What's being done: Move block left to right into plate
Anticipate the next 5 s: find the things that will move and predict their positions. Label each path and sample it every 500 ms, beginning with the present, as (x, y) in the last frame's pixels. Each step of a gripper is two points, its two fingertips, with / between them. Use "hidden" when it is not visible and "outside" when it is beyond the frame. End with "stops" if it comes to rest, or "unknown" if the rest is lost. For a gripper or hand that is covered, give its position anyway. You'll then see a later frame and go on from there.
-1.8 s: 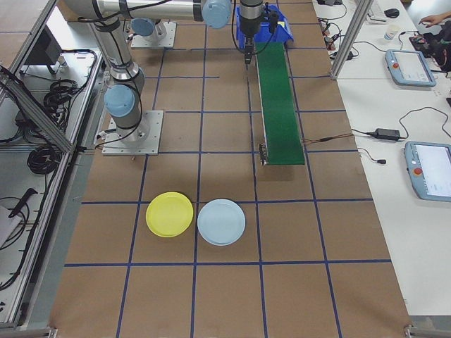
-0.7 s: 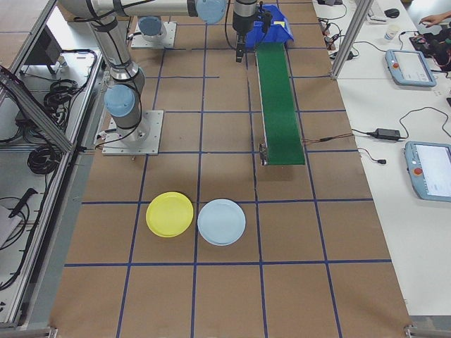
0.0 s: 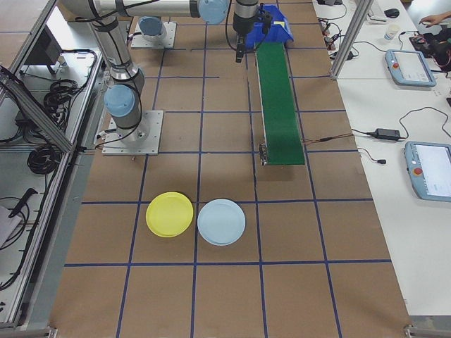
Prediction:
purple block: hidden hidden hidden hidden hidden (269, 35) (270, 40) (271, 48) (271, 54) hidden hidden
robot's left gripper: (251, 9)/(247, 16) (252, 19)/(249, 25) (249, 30)/(248, 34) (255, 22)/(254, 24) (260, 11)/(260, 13) (269, 27)/(268, 31) (272, 36)/(271, 44) (273, 28)/(272, 36) (274, 9)/(274, 18) (274, 9)/(275, 18) (275, 16)/(278, 24)
robot's right gripper: (240, 47)/(239, 62) (241, 47)/(240, 62) (239, 46)/(238, 61) (240, 45)/(238, 60) (239, 46)/(238, 61) (239, 47)/(238, 62) (239, 46)/(238, 62) (241, 49)/(239, 64) (246, 59)/(244, 75) (263, 86)/(264, 103) (269, 100)/(272, 117)

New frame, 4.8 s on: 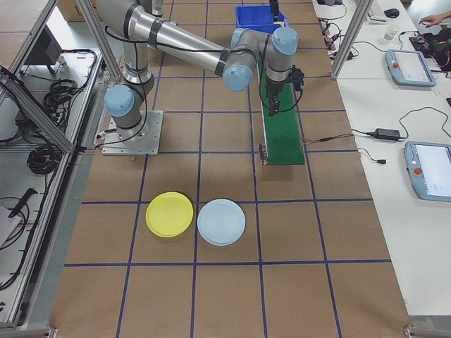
purple block: hidden hidden hidden hidden hidden hidden hidden hidden (276, 101) (276, 106) (278, 110)
yellow block: (278, 27) (278, 27) (278, 27) (278, 29) (278, 31) (278, 34) (277, 40) (276, 47) (275, 53) (276, 57) (276, 62)
robot's left gripper: (274, 14)/(277, 22) (276, 23)/(279, 30) (278, 31)/(278, 34) (281, 25)/(281, 28) (284, 13)/(285, 16) (278, 31)/(278, 36) (273, 38)/(272, 45) (261, 7)/(260, 15) outside outside outside
robot's right gripper: (268, 98)/(271, 115) (271, 103)/(274, 120) (272, 106)/(275, 123) (271, 107)/(275, 124) (272, 106)/(275, 123) (273, 105)/(274, 123) (277, 103)/(274, 121) (281, 102)/(277, 120) (285, 102)/(279, 120) (287, 103)/(280, 121) (290, 107)/(283, 124)

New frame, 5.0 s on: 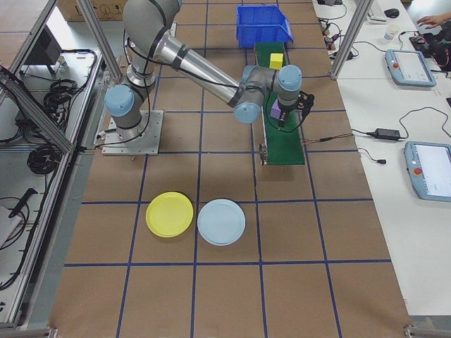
purple block: (278, 110) (278, 115) (279, 121) (275, 132) (245, 170) (227, 200) (225, 219) (225, 224) stops
yellow block: (276, 61) (277, 66) (278, 70) (278, 75) (279, 80) (280, 85) (281, 90) hidden hidden hidden (284, 112)
robot's right gripper: (290, 107)/(283, 124) (291, 107)/(285, 125) (287, 117)/(284, 125) (281, 127)/(280, 131) (255, 165)/(255, 169) (225, 195)/(223, 215) (222, 204)/(220, 227) (243, 176)/(240, 197) (271, 130)/(268, 149) (285, 102)/(280, 121) (287, 100)/(282, 118)

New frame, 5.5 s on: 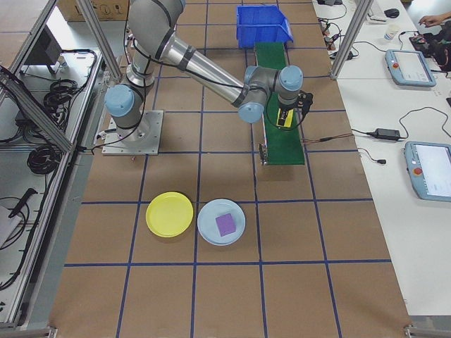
yellow block: (285, 118) (285, 125) (257, 153) (222, 180) (186, 203) (173, 209) (168, 210) stops
robot's right gripper: (287, 108)/(283, 122) (285, 125)/(284, 131) (264, 151)/(264, 156) (217, 184)/(216, 190) (182, 202)/(180, 209) (172, 199)/(168, 215) (170, 198)/(162, 219) (181, 192)/(174, 213) (223, 152)/(219, 170) (241, 81)/(239, 96) (233, 37)/(233, 52)

